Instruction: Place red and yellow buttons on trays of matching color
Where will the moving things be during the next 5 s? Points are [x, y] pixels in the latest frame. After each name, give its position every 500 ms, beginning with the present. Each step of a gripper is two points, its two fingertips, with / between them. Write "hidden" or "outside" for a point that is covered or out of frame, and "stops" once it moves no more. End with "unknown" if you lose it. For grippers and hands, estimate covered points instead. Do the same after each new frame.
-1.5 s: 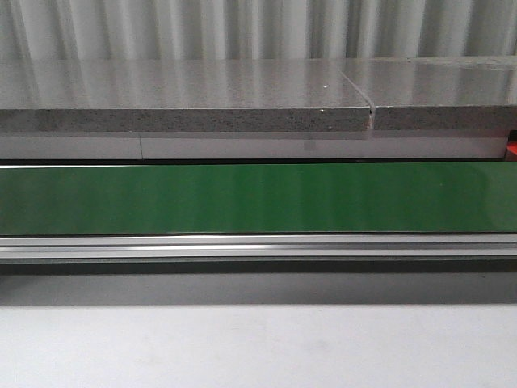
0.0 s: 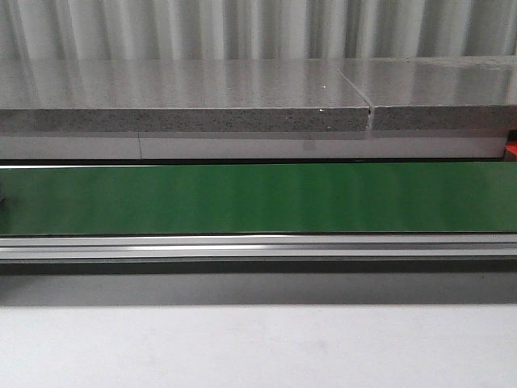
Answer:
yellow push button: [1, 194] [15, 184] [30, 173] [48, 169] [70, 168] [94, 168] [117, 167] [141, 167] [166, 167] [190, 167] [216, 167]
red push button: hidden hidden hidden hidden hidden hidden hidden hidden hidden [1, 190] [6, 172]
robot's right gripper: outside outside outside outside outside outside outside outside outside outside [260, 60]/[317, 54]

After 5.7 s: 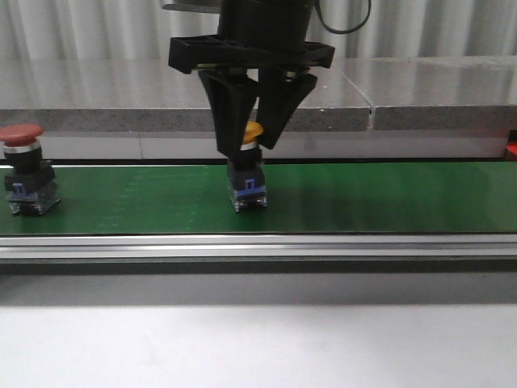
yellow push button: [246, 166] [279, 112] [390, 78] hidden hidden hidden hidden hidden hidden hidden hidden
red push button: [28, 171] [51, 170] [75, 170] [97, 170] [121, 169] [147, 169] [172, 169] [194, 168] [219, 168] [243, 167] [266, 167]
robot's right gripper: [245, 148]/[277, 140] [248, 94]/[279, 92] [373, 40]/[410, 44] outside outside outside outside outside outside outside [393, 82]/[442, 86]

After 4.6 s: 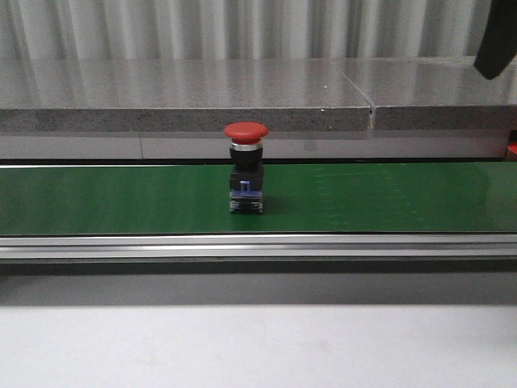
red push button: [246, 167] [269, 167] [292, 166] [318, 150] [395, 90] [515, 92] hidden hidden hidden hidden hidden
robot's right gripper: [514, 71]/outside [376, 89]/[421, 91] [314, 145]/[348, 145] [312, 145]/[331, 144] [396, 47]/[426, 56] outside outside outside outside outside outside

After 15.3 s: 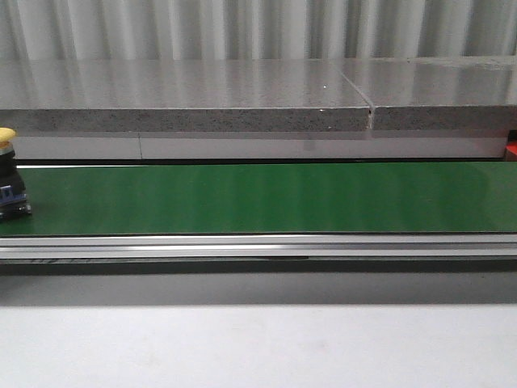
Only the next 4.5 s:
yellow push button: [6, 176] [30, 175] [55, 174] [77, 174] [105, 173] [133, 173] [157, 173] [182, 172] [209, 172] [234, 172]
robot's right gripper: outside outside outside outside outside outside outside outside outside [453, 17]/[499, 20]

